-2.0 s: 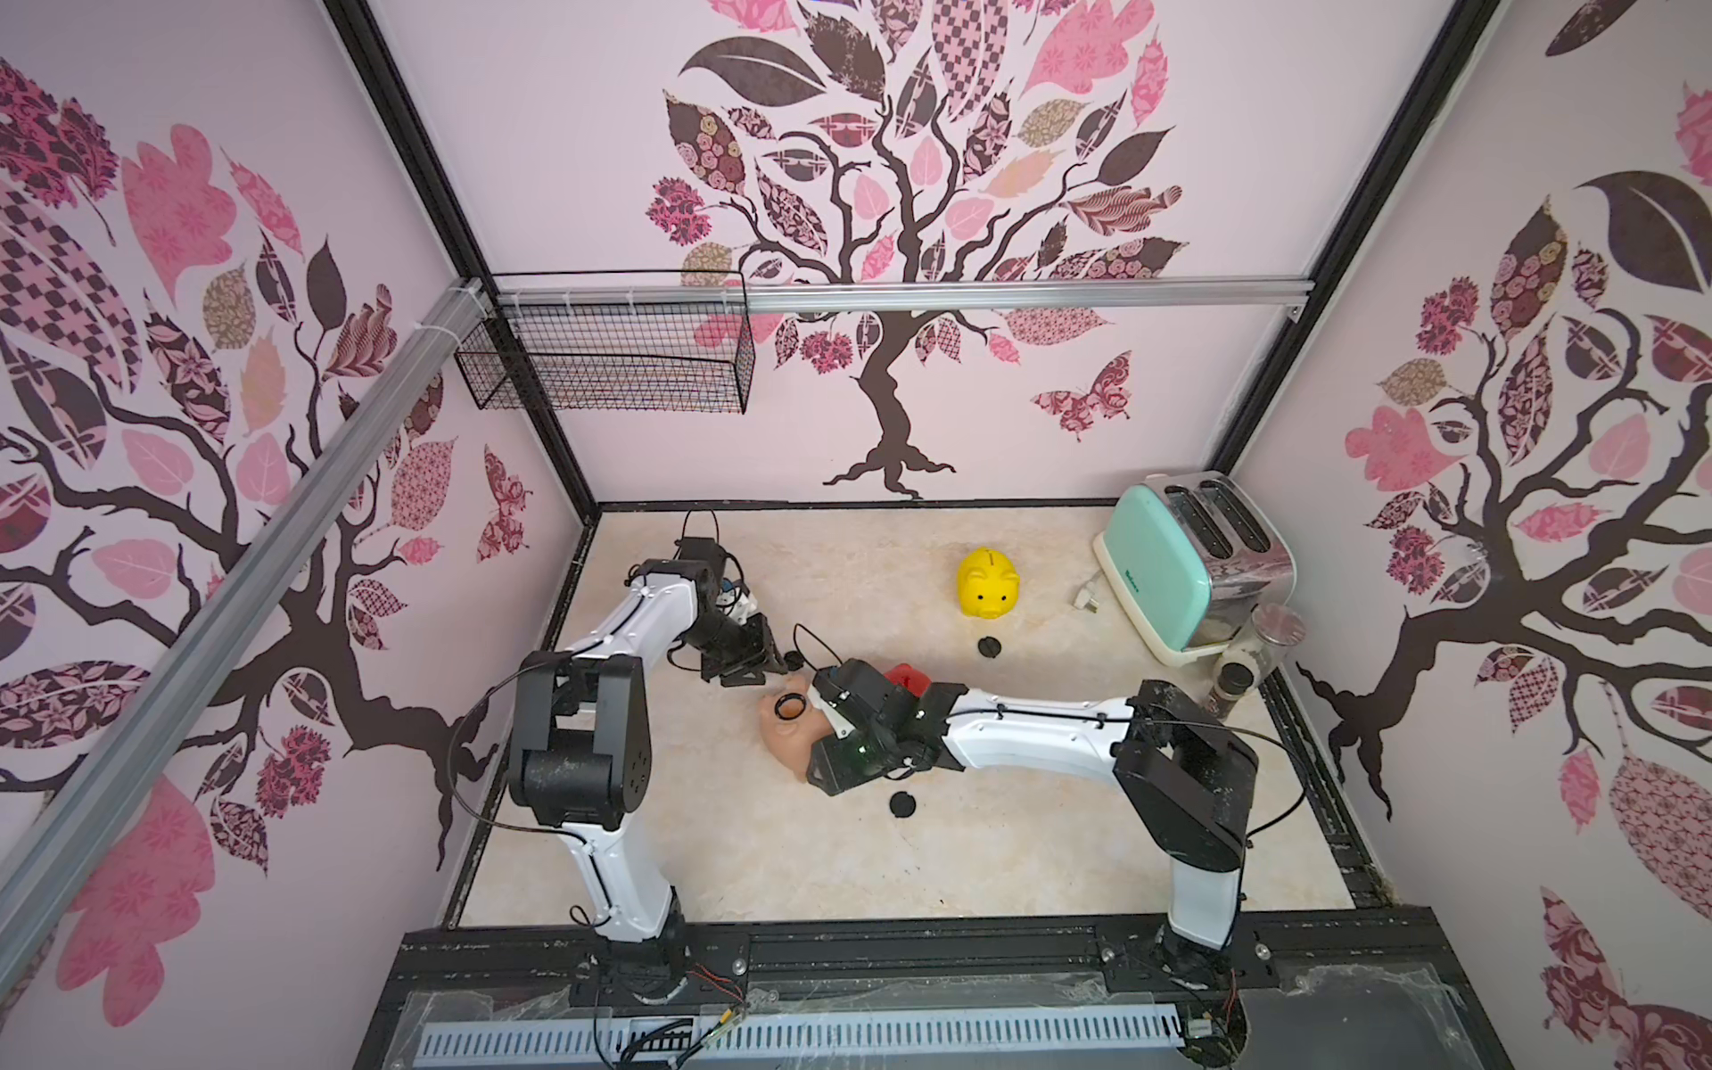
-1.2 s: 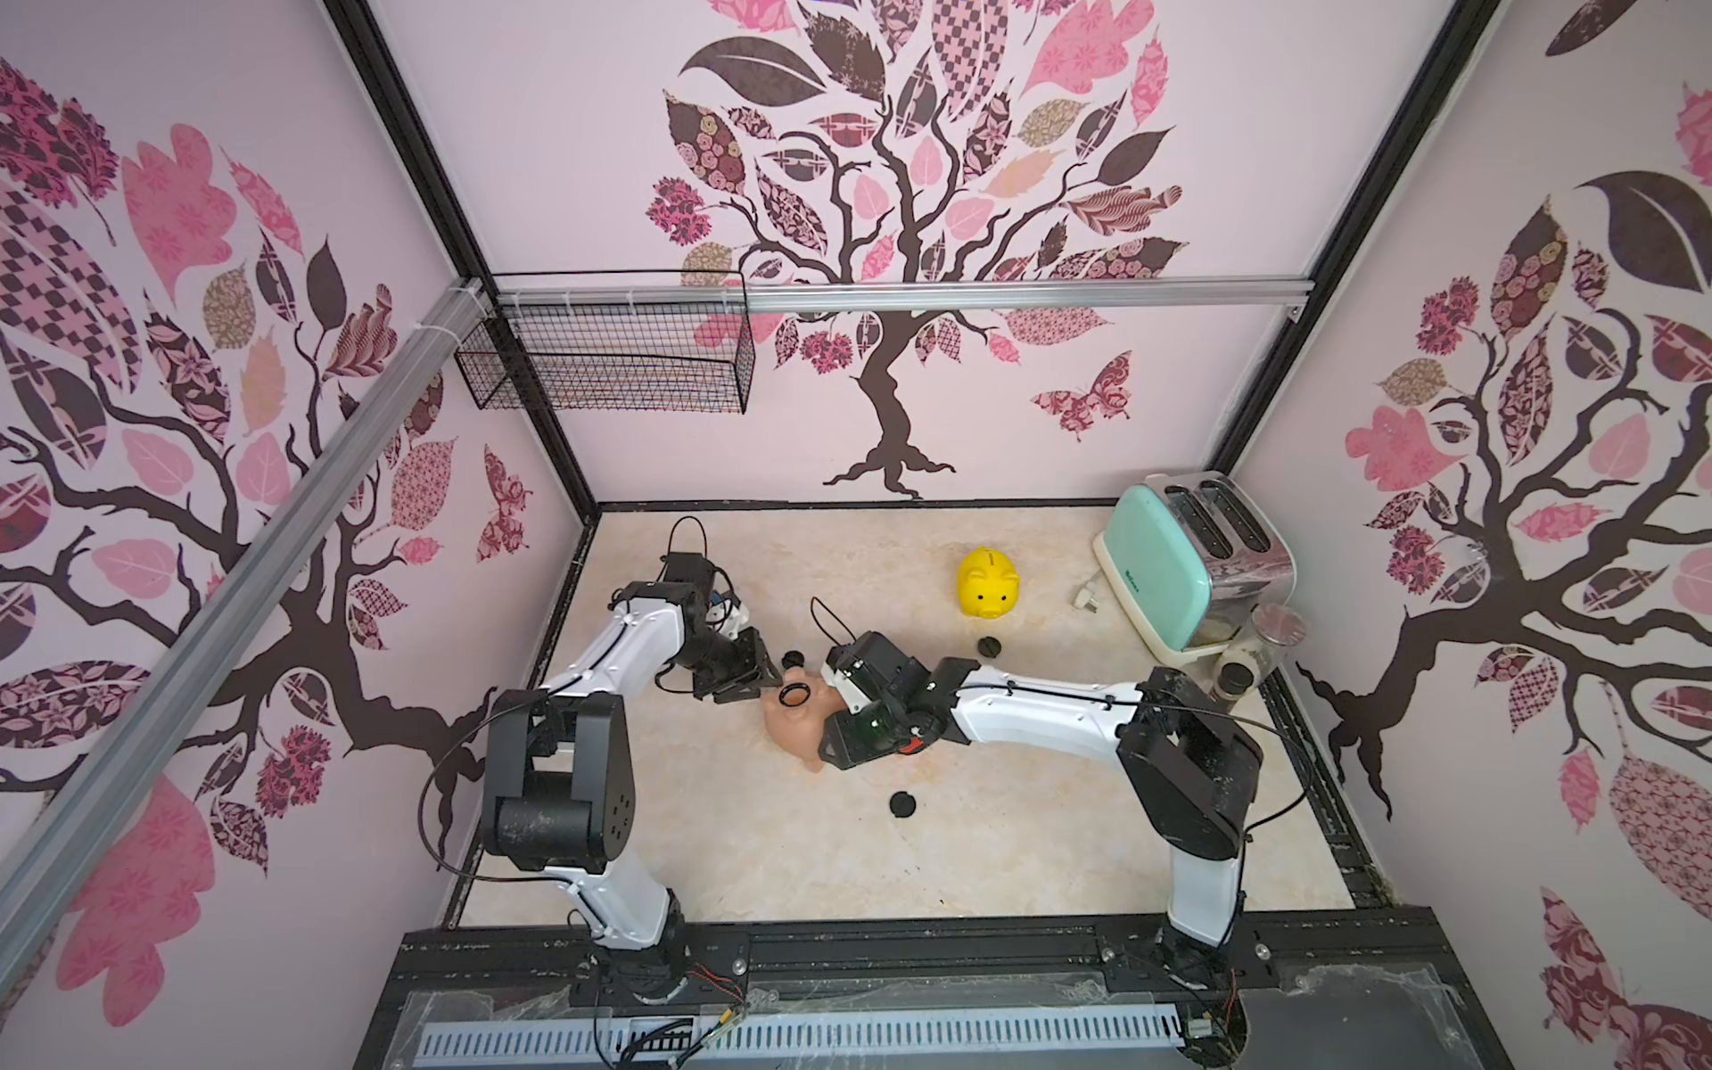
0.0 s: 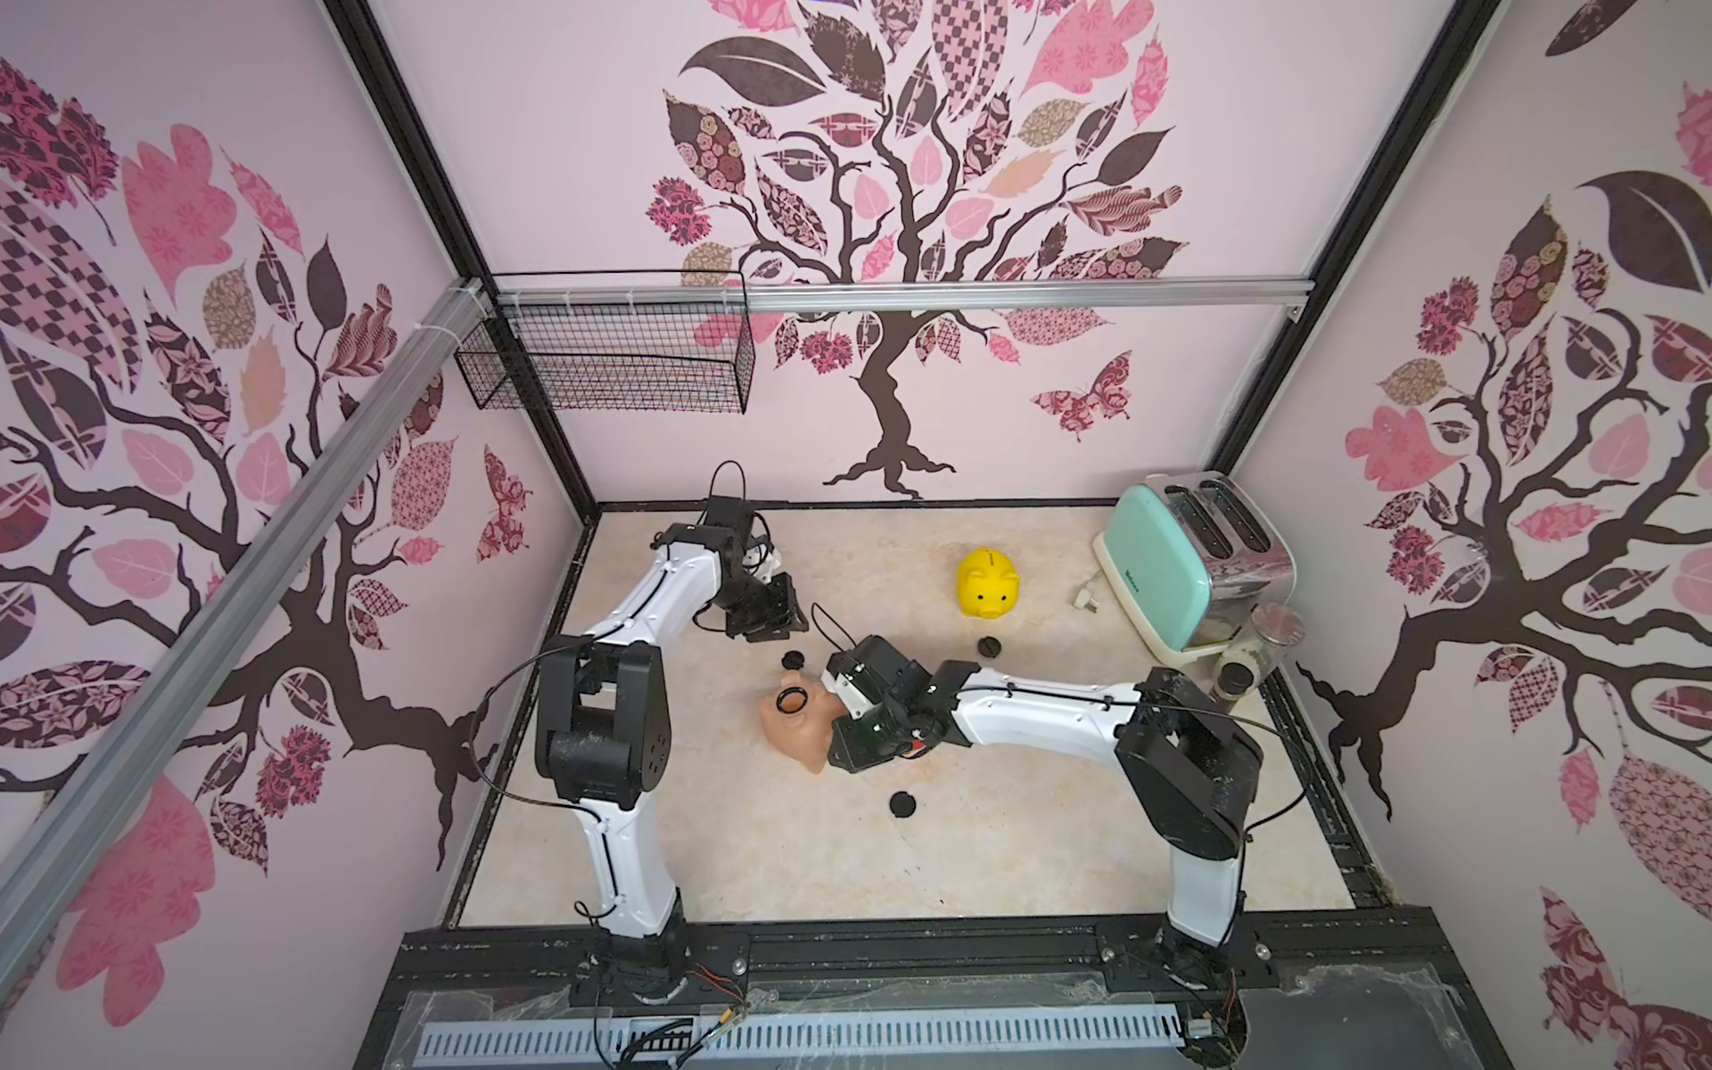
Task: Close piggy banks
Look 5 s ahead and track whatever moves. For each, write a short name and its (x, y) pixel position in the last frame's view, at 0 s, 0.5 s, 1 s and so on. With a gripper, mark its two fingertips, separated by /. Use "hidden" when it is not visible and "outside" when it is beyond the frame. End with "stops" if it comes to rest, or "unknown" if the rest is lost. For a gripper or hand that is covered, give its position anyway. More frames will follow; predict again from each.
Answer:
peach piggy bank: (800, 722) (795, 722) (786, 720) (778, 720) (768, 728) (759, 731) (752, 734) stops
robot's left gripper: (787, 633)/(805, 626) (782, 677)/(800, 670) (762, 684)/(781, 675) (752, 687)/(772, 678) (740, 699)/(761, 689) (721, 705)/(744, 695) (701, 713)/(727, 703) (686, 719)/(716, 707) (673, 718)/(703, 705) (626, 696)/(659, 678) (625, 685)/(657, 667)
robot's right gripper: (829, 758)/(839, 755) (828, 754)/(837, 751) (822, 743)/(831, 741) (817, 732)/(826, 730) (811, 723)/(820, 721) (802, 718)/(811, 716) (791, 714)/(799, 713) (775, 705)/(783, 703) (767, 703)/(776, 702) (765, 642)/(776, 640) (787, 642)/(798, 640)

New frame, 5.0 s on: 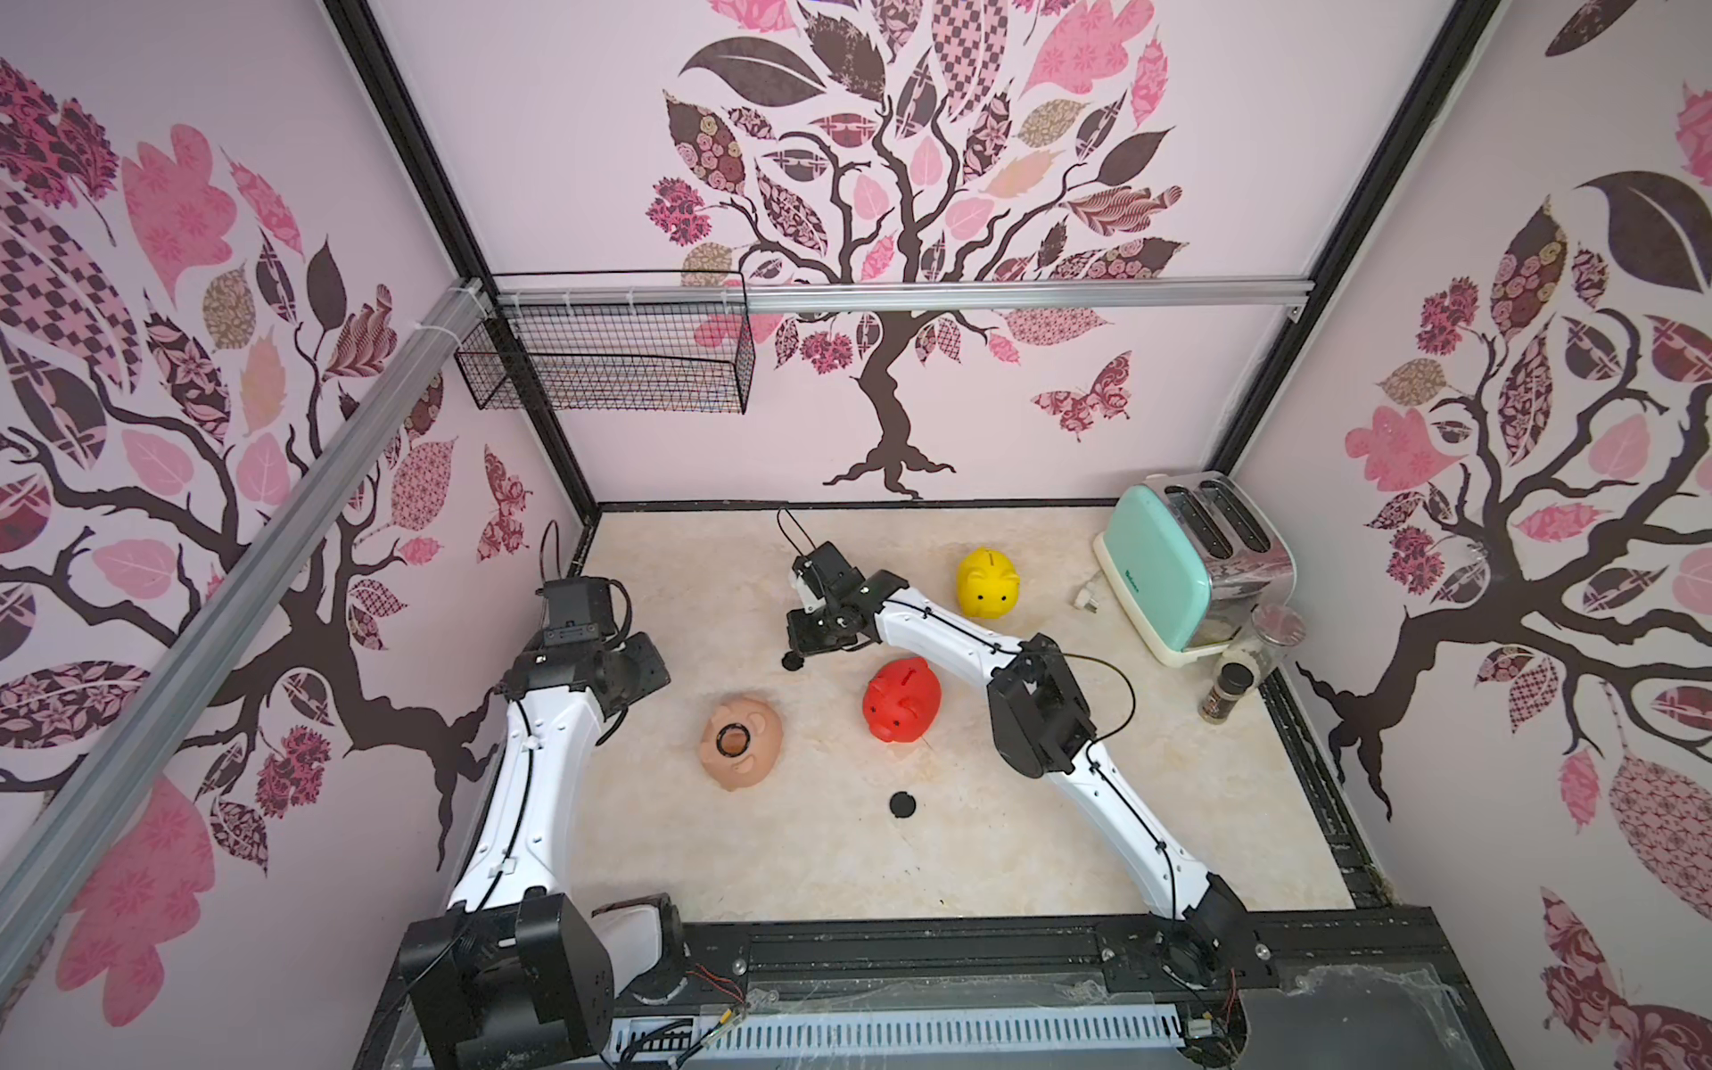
robot's right gripper: (787, 642)/(798, 640) (783, 646)/(794, 644) (781, 648)/(791, 646) (781, 652)/(790, 650) (787, 650)/(796, 648) (814, 640)/(824, 635) (822, 641)/(835, 635) stops

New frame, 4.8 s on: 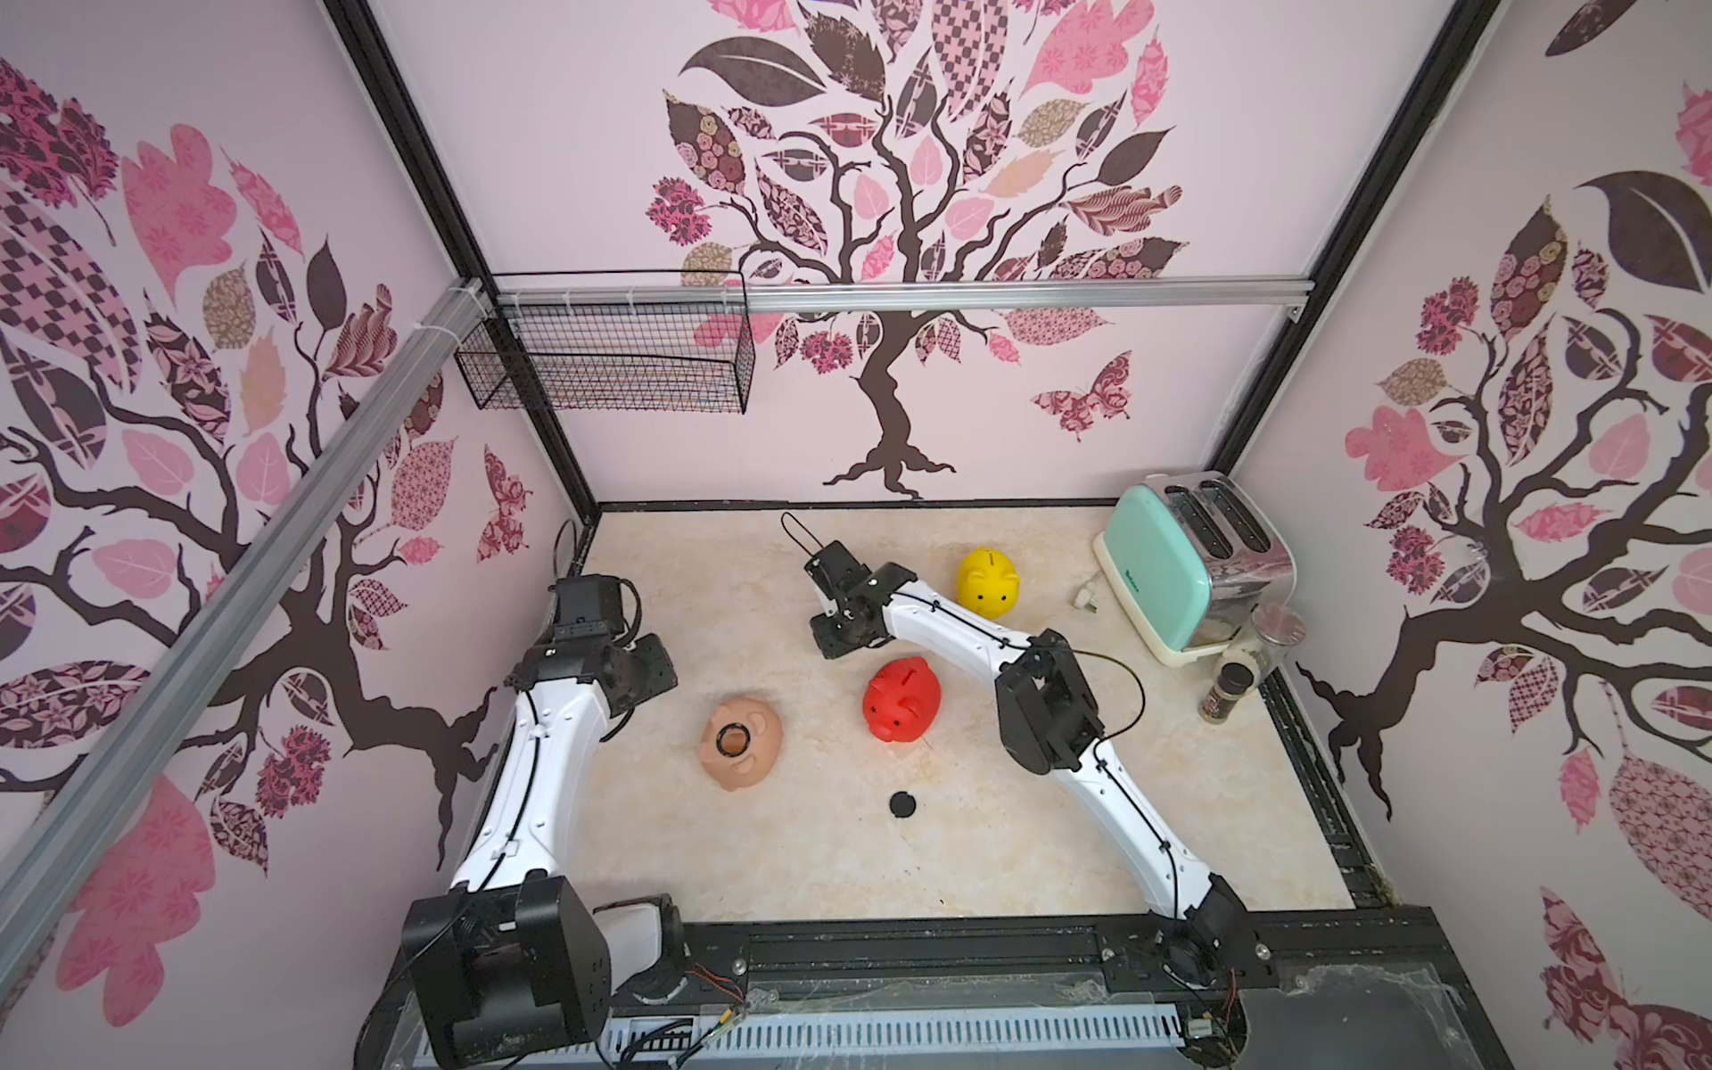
black round plug: hidden hidden hidden (864, 645) (816, 691) (788, 720) (785, 722) (781, 720) (773, 716) hidden hidden
robot's left gripper: (634, 686)/(666, 670) (636, 686)/(667, 671) (651, 684)/(681, 666) (678, 713)/(705, 682) (688, 740)/(707, 704) (684, 756)/(702, 722) (684, 769)/(701, 736) (690, 777)/(705, 747) (700, 782)/(713, 752) (698, 787)/(713, 755) (683, 783)/(702, 743)
robot's right gripper: (829, 640)/(838, 637) (834, 636)/(835, 636) (837, 602)/(838, 601) (866, 620)/(867, 620) (815, 690)/(816, 690) (787, 721)/(788, 720) (784, 720)/(785, 719) (784, 720)/(785, 720) (773, 708)/(774, 708) (766, 729)/(767, 729) (749, 733)/(750, 732)

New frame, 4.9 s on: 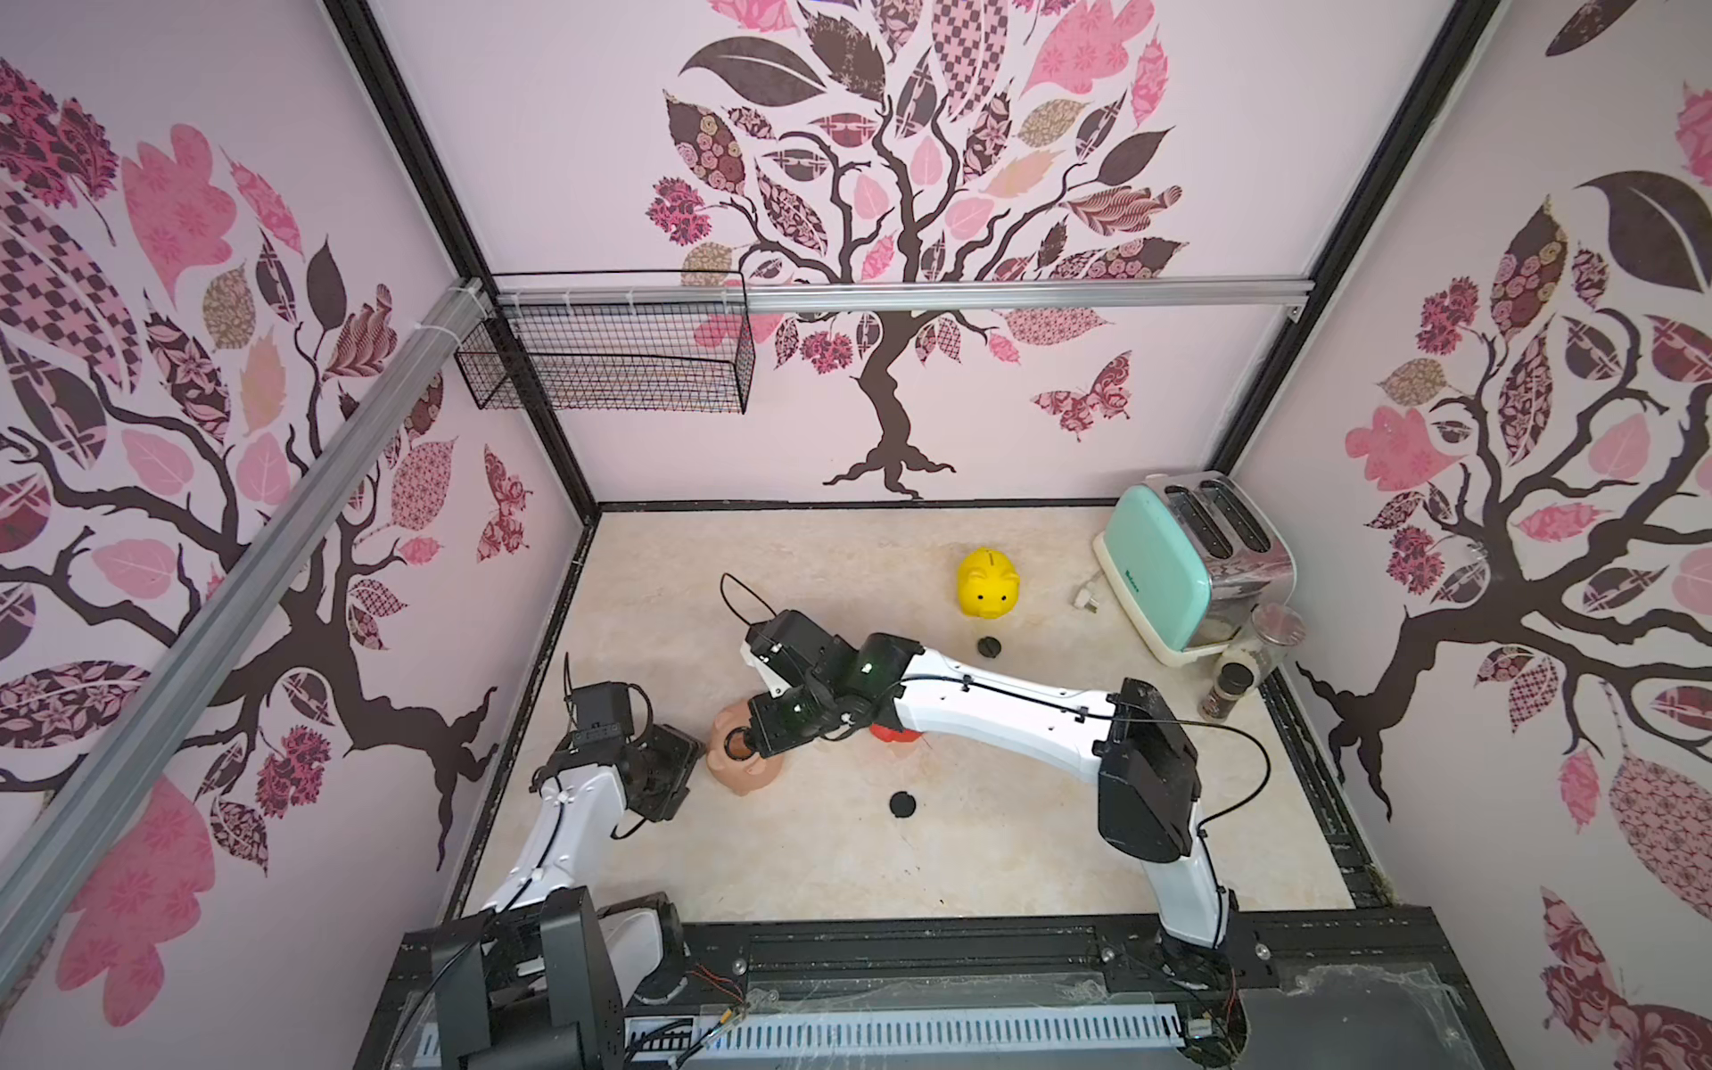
robot's left gripper: (688, 788)/(705, 750) (651, 767)/(671, 726) (621, 745)/(646, 705) (619, 748)/(645, 708) (619, 748)/(645, 708) (619, 748)/(645, 708) (620, 748)/(646, 708) (624, 747)/(649, 707) (629, 744)/(654, 704) (669, 738)/(688, 699) (689, 730)/(704, 691)

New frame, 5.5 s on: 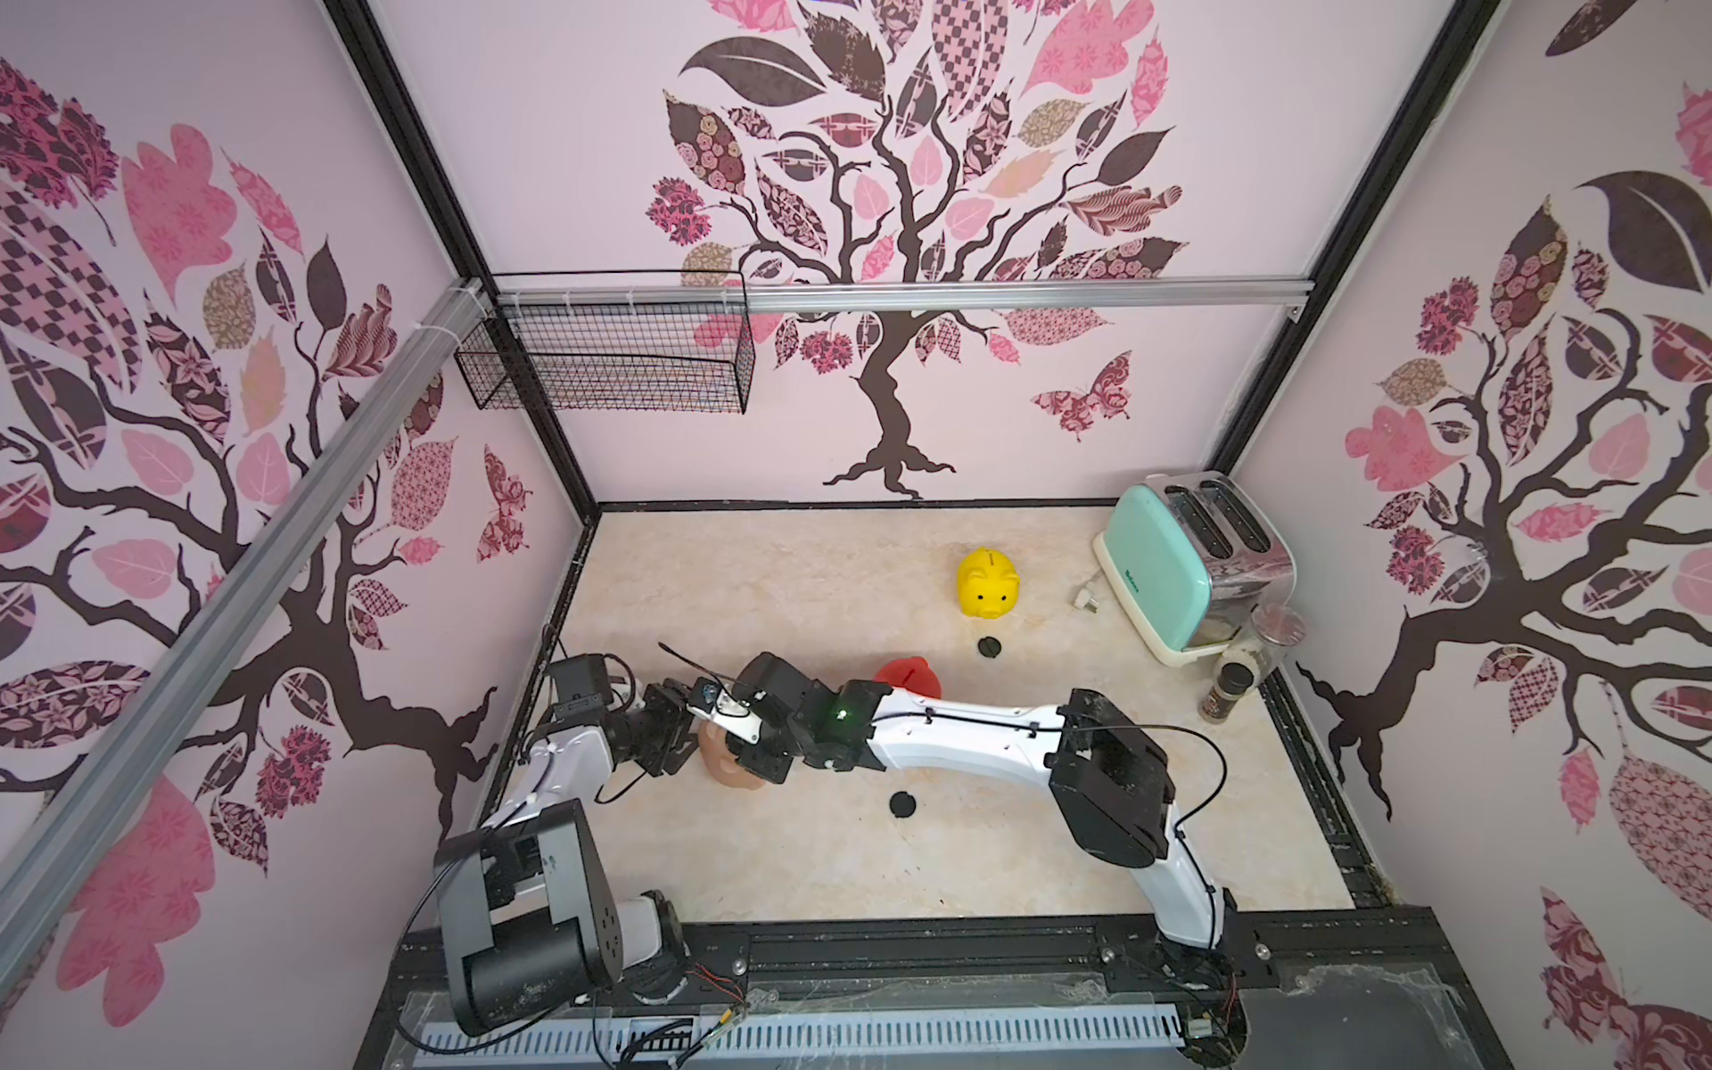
robot's left gripper: (703, 736)/(718, 698) (703, 735)/(717, 698) (703, 736)/(718, 698) (704, 735)/(718, 698) (703, 732)/(717, 697) (705, 731)/(719, 697) (707, 731)/(720, 697) (700, 739)/(713, 703) (693, 745)/(708, 705) (668, 723)/(688, 683) (659, 694)/(686, 661)
robot's right gripper: (740, 737)/(740, 736) (737, 736)/(738, 735) (739, 736)/(739, 734) (739, 735)/(740, 734) (738, 733)/(739, 733) (743, 731)/(744, 731) (746, 731)/(747, 731) (744, 731)/(749, 730) (731, 703)/(759, 697) (747, 633)/(799, 617) (888, 654)/(957, 632)

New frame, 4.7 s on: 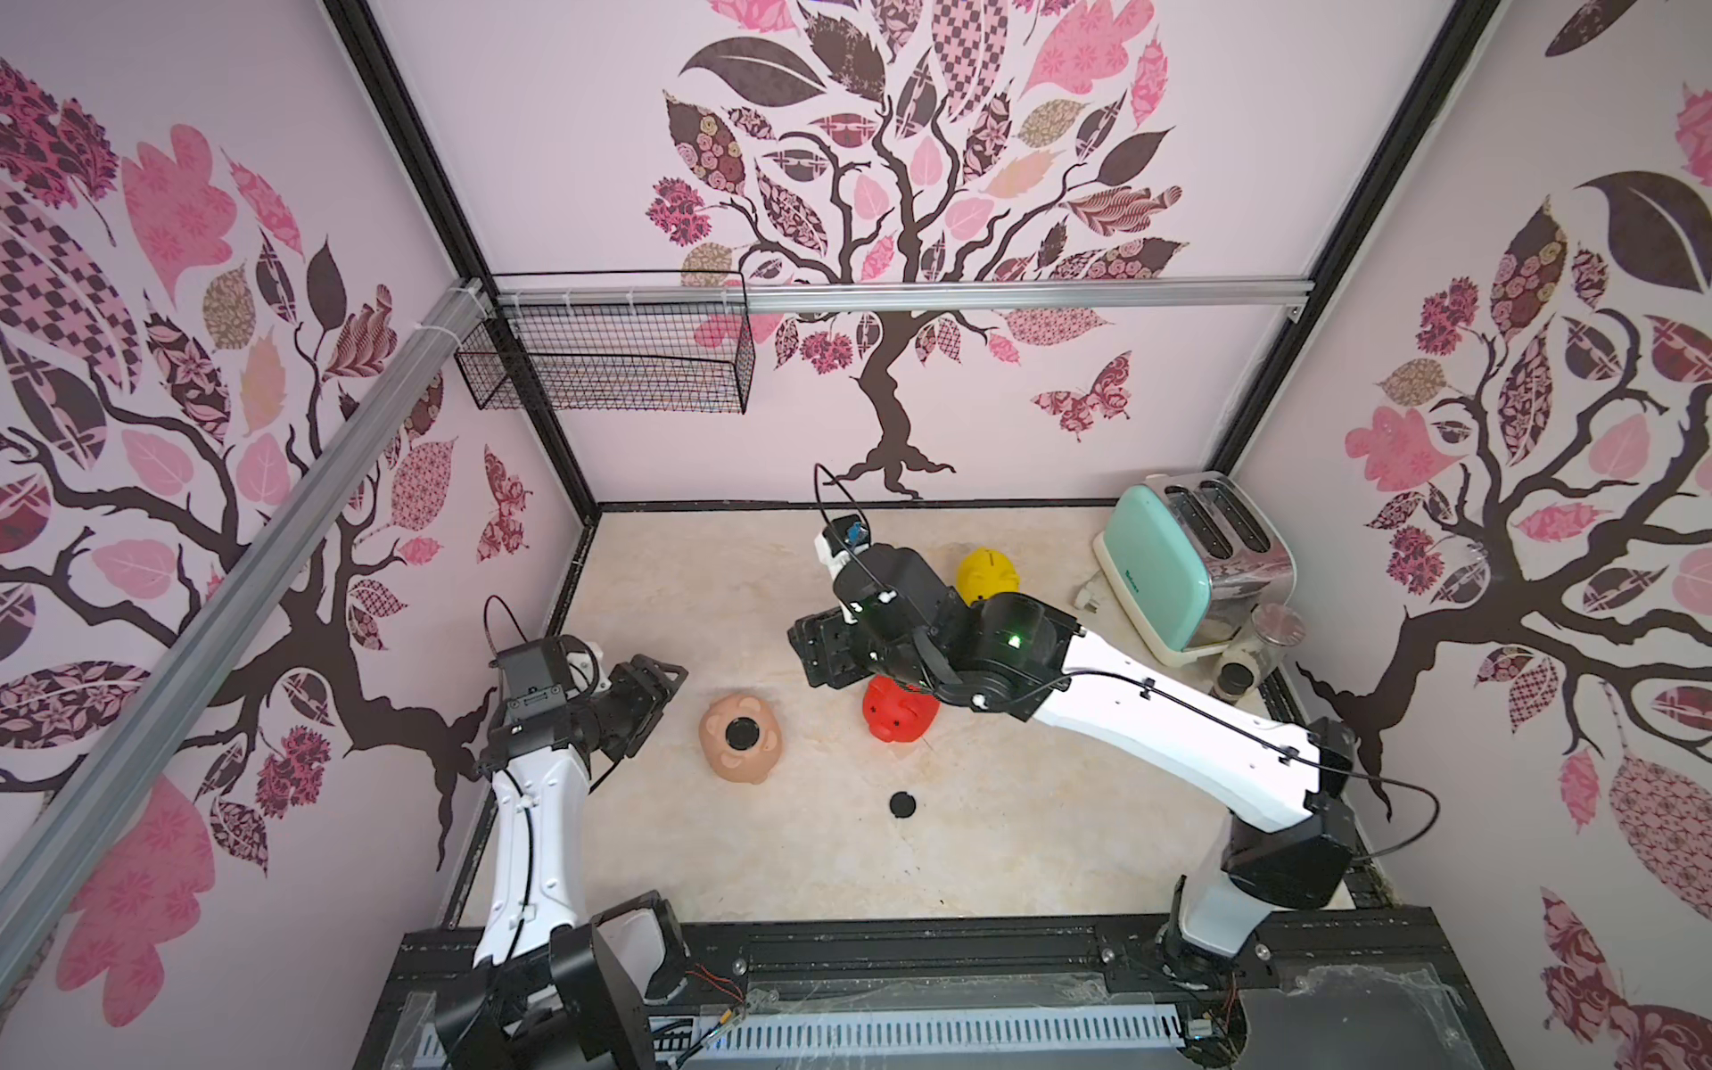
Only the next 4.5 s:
robot's right gripper: (789, 632)/(846, 612) (930, 675)/(995, 660) (912, 694)/(969, 686) (900, 703)/(956, 696) (902, 708)/(956, 698) (918, 710)/(973, 697) (912, 695)/(963, 682) (910, 689)/(954, 681) stops

